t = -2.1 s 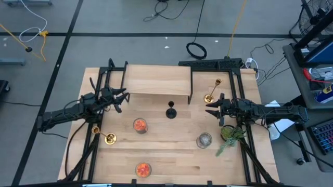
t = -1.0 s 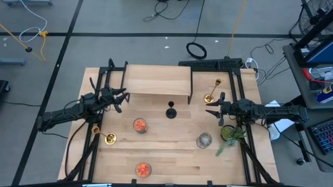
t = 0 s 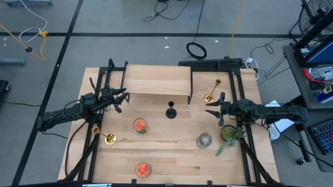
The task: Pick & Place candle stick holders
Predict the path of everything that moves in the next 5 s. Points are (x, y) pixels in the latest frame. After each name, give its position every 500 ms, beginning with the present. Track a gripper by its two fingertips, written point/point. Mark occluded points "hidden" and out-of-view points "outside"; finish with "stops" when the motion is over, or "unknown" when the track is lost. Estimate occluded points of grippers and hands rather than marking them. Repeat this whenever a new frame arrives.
gold candlestick holder: (212, 92) (212, 92) (212, 92) (212, 92) (212, 92) (212, 92) (212, 92) (212, 92) (214, 86) (217, 76) (214, 68)
robot's right gripper: (205, 110)/(206, 106) (205, 110)/(206, 106) (205, 110)/(206, 106) (206, 107)/(207, 102) (208, 101)/(209, 96) (214, 94)/(218, 91) (213, 93)/(216, 90) (212, 91)/(216, 88) (213, 88)/(215, 86) (214, 79)/(215, 79) (213, 60)/(213, 60)

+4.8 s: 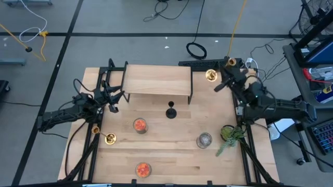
gold candlestick holder: (220, 70) (205, 66) (191, 62) (186, 60) (186, 60) (186, 60) (186, 60) (186, 60) (182, 60) stops
robot's left gripper: (123, 86)/(124, 91) (122, 86)/(124, 91) (123, 86)/(124, 91) (123, 87)/(124, 91) (123, 87)/(125, 91) (126, 95)/(126, 100) (125, 91)/(125, 96) stops
robot's right gripper: (219, 66)/(220, 65) (192, 58)/(193, 58) (185, 53)/(185, 53) (184, 56)/(185, 55) (184, 60)/(187, 57) (187, 80)/(190, 76) (181, 107)/(182, 101) (176, 109)/(177, 104) (173, 113)/(174, 108) (172, 117)/(173, 112) (169, 116)/(171, 112)

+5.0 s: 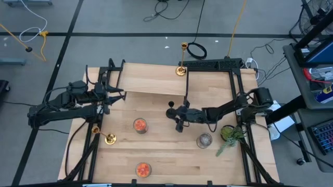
black candlestick holder: (171, 111) (171, 111) (171, 111) (170, 113) (165, 104) (158, 84) (156, 69) stops
robot's right gripper: (169, 116)/(171, 112) (172, 113)/(174, 108) (168, 110)/(171, 106) (168, 113)/(168, 112) (171, 102)/(171, 102) (153, 78)/(153, 78) (156, 66)/(156, 65) (159, 64)/(159, 64) stops

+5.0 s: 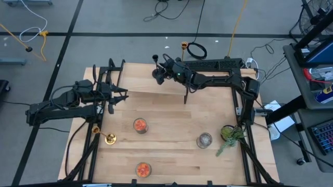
robot's left gripper: (128, 90)/(129, 96) (130, 90)/(130, 96) (122, 103)/(120, 109) (107, 114)/(105, 119) (100, 123)/(98, 128) (102, 130)/(100, 134) (103, 130)/(99, 135) (112, 126)/(109, 131) (105, 119)/(103, 124) (100, 125)/(97, 130) (103, 132)/(100, 136)
robot's right gripper: (158, 65)/(159, 64) (158, 78)/(159, 77) (161, 89)/(162, 87) (161, 90)/(161, 89) (161, 90)/(161, 88) (160, 90)/(161, 88) stops

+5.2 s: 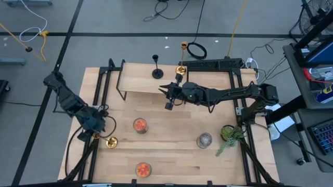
gold candlestick holder: (106, 140) (106, 139) (106, 138) (109, 137) (113, 131) (120, 108) (128, 78) (131, 66) (129, 59) (128, 59) (126, 60)
robot's left gripper: (105, 132)/(101, 137) (106, 136)/(102, 140) (111, 136)/(107, 141) (110, 137)/(108, 140) (118, 133)/(118, 133) (122, 105)/(122, 106) (127, 69)/(128, 70) (130, 54)/(130, 55) (128, 49)/(129, 50) (127, 51)/(130, 53) (122, 52)/(126, 55)

